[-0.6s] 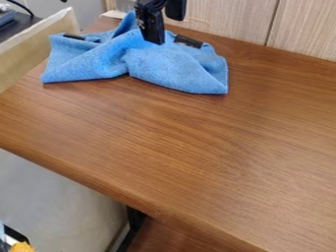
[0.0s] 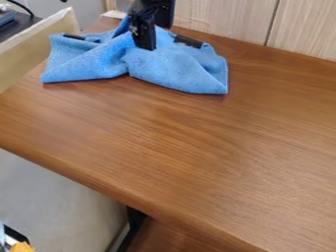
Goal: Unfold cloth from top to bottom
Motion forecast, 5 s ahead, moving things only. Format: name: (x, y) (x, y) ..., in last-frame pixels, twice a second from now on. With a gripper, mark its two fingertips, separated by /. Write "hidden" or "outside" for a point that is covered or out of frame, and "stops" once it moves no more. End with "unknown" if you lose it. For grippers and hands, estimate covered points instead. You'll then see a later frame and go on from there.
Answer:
blue cloth: (140, 58) (140, 58) (140, 58) (140, 58) (140, 58) (140, 58) (140, 58) (137, 64) (133, 72) (131, 75) (129, 77)
black robot gripper: (148, 49)/(165, 27) (138, 47)/(153, 26) (128, 45)/(141, 25) (130, 48)/(139, 36) (134, 47)/(140, 40) (139, 44)/(145, 37) (131, 53)/(138, 46) (107, 81)/(115, 74) (86, 104)/(96, 94) (88, 107)/(104, 91) (90, 110)/(112, 88)

